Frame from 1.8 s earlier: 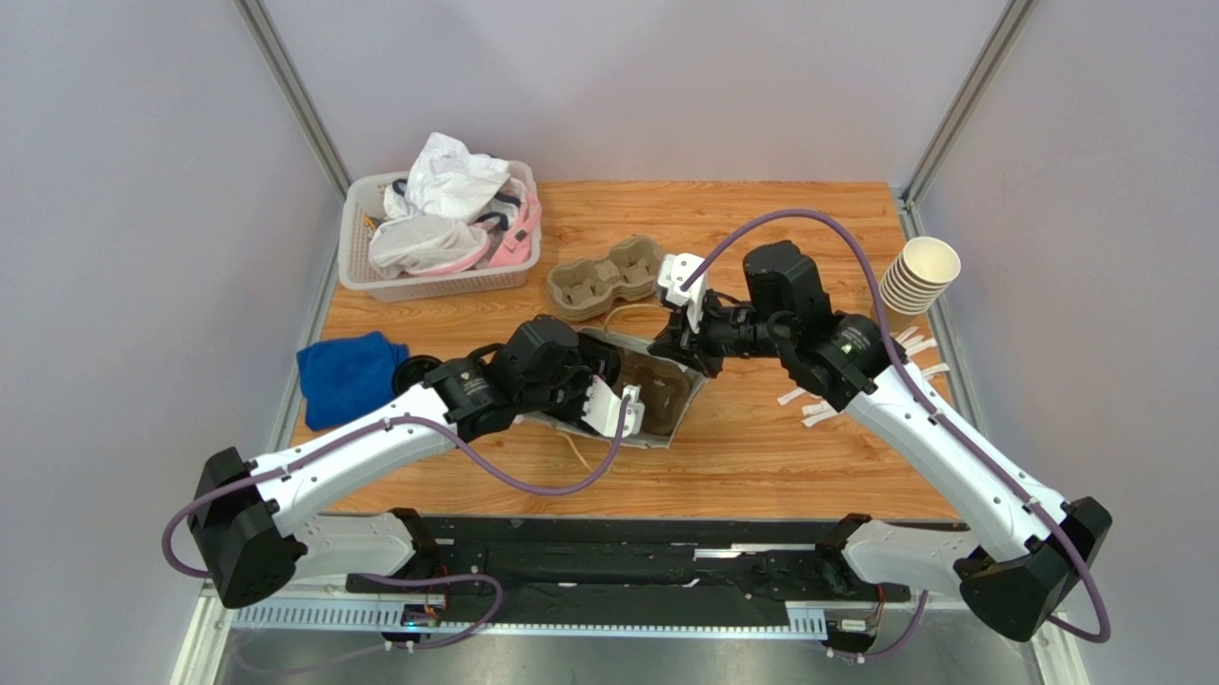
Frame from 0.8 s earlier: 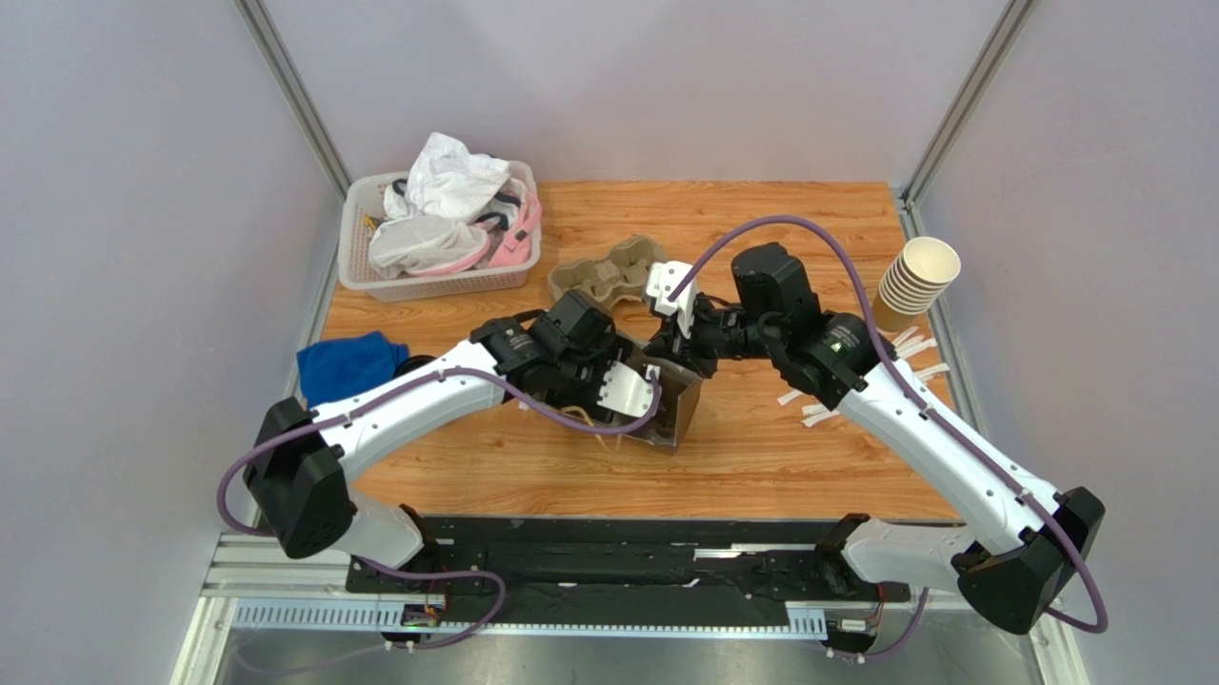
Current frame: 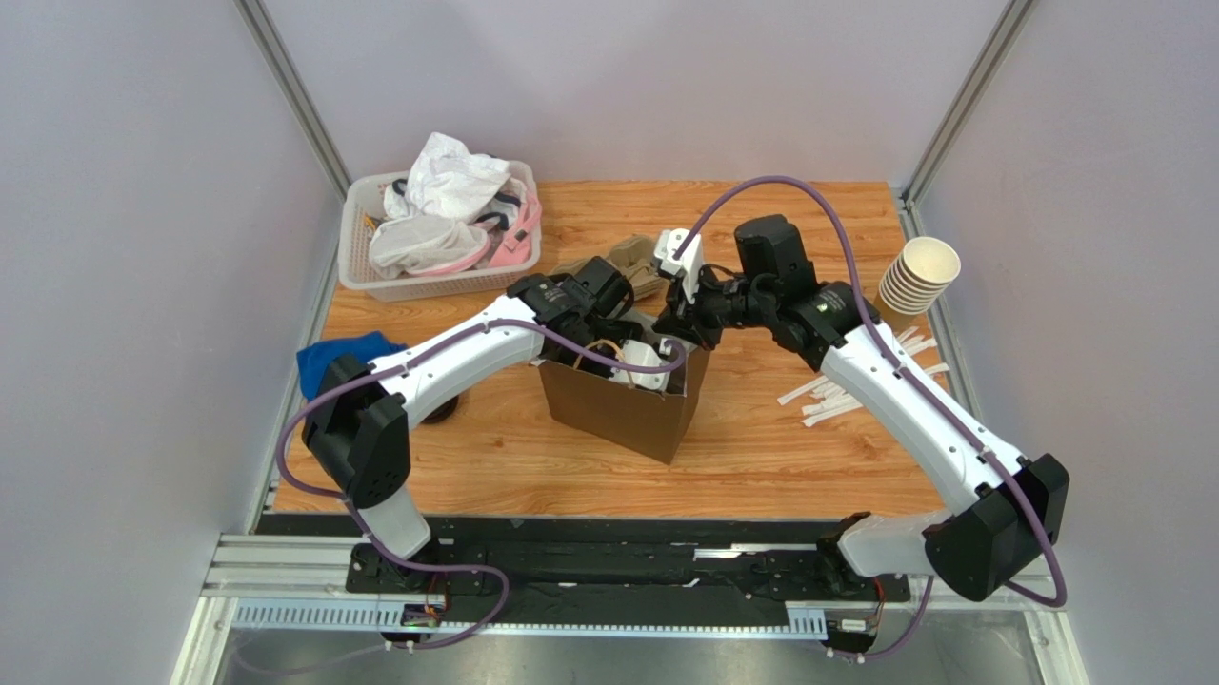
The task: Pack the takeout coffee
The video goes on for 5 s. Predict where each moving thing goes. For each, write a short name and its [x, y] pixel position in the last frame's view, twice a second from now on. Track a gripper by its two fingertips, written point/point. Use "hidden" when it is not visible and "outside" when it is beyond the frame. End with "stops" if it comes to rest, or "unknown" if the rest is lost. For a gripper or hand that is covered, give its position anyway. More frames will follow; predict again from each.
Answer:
robot's left gripper: [597, 354]/[586, 390] [598, 355]/[586, 391] [595, 347]/[587, 387] [591, 348]/[582, 394] [592, 341]/[583, 391] [594, 343]/[585, 394] [595, 339]/[588, 392] [599, 328]/[593, 384] [584, 280]/[598, 340] [559, 254]/[592, 311] [535, 258]/[577, 303]

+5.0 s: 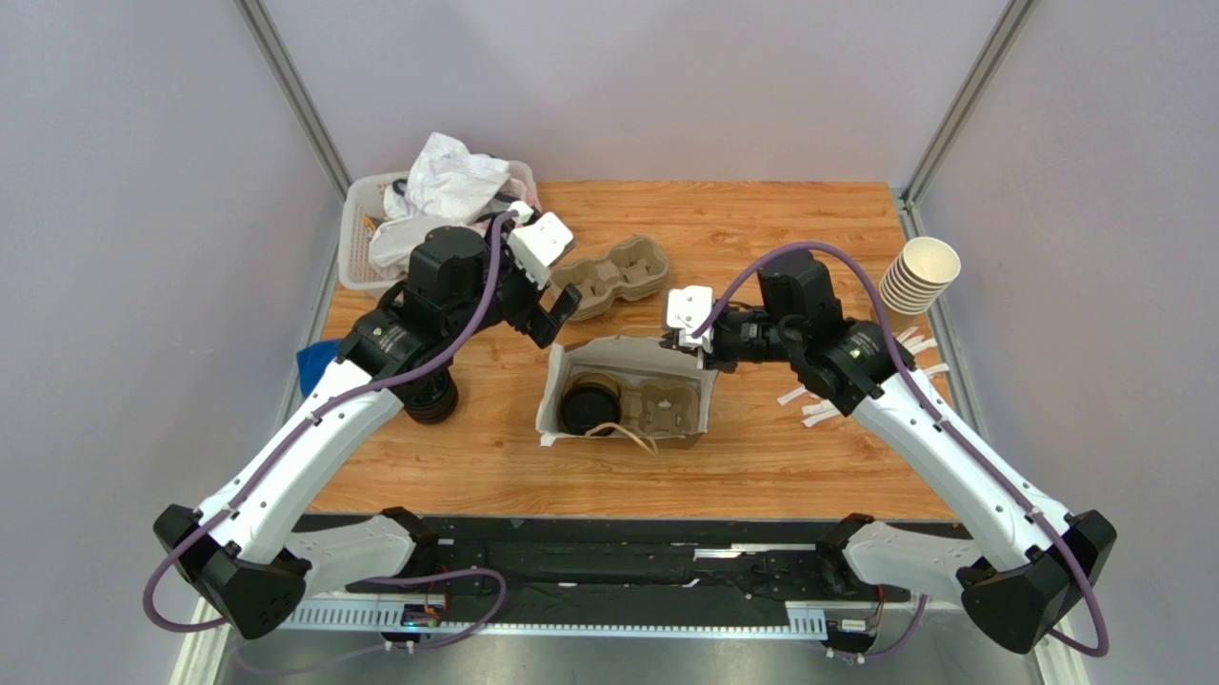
brown paper bag: [625, 390] [628, 377] [630, 367] stops
coffee cup with black lid: [590, 403] [592, 383] hidden [594, 377] stops
white wrapped straw: [846, 365] [846, 365] [846, 365] [846, 365] [846, 365] [846, 365] [845, 365] [841, 363] [820, 357] [799, 289] [763, 183]
robot's left gripper: [535, 258]/[577, 303] [526, 258]/[570, 299] [512, 253]/[557, 290] [503, 229]/[553, 260] [499, 230]/[550, 258] [496, 246]/[545, 273] [493, 253]/[542, 280] [493, 259]/[542, 284] [494, 262]/[543, 287] [493, 261]/[542, 285] [478, 241]/[530, 258]
robot's right gripper: [662, 343]/[662, 343] [652, 328]/[653, 319] [652, 303]/[667, 257] [761, 226]/[809, 196] [820, 339]/[843, 341] [810, 377]/[823, 355] [812, 402]/[810, 372] [805, 389]/[804, 375] [782, 361]/[782, 361] [766, 278]/[766, 278] [765, 133]/[765, 133]

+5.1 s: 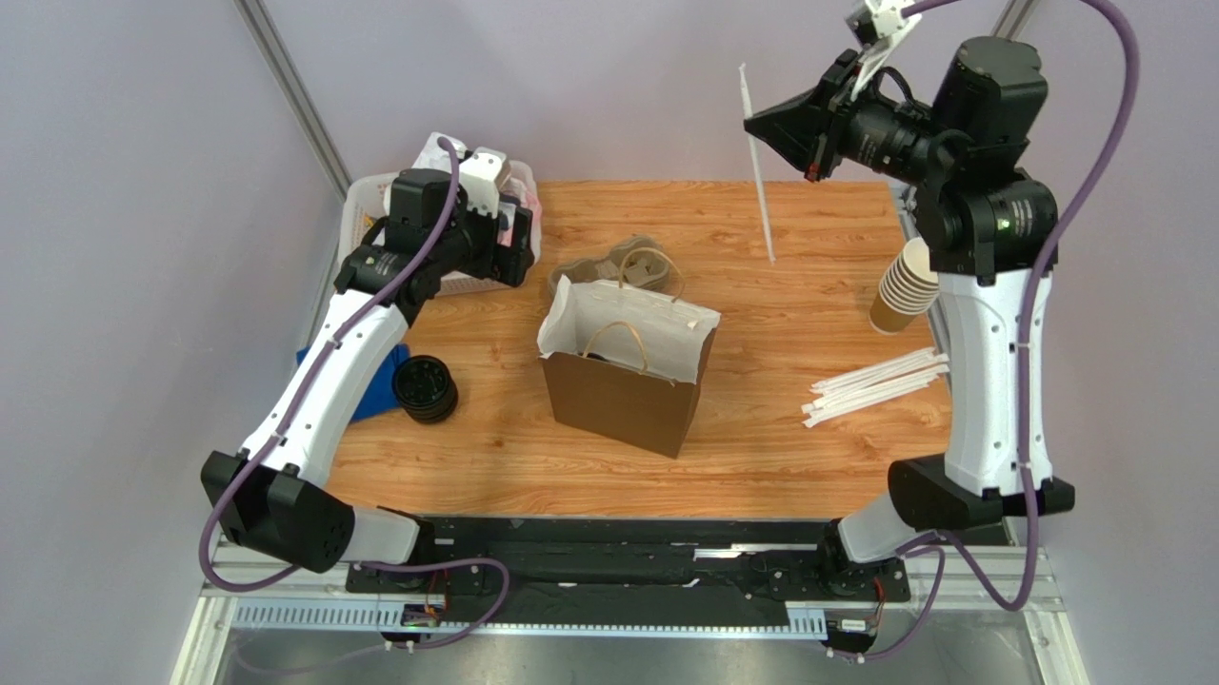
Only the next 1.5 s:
white wrapped straw: [756, 164] [639, 259] [629, 325] [615, 361]
robot's left gripper: [479, 241]/[531, 257] [466, 257]/[518, 276] [449, 272]/[504, 292] [452, 280]/[505, 300]
robot's right gripper: [752, 120]/[752, 120] [605, 232]/[605, 232] [616, 298]/[617, 295] [622, 315]/[640, 277]

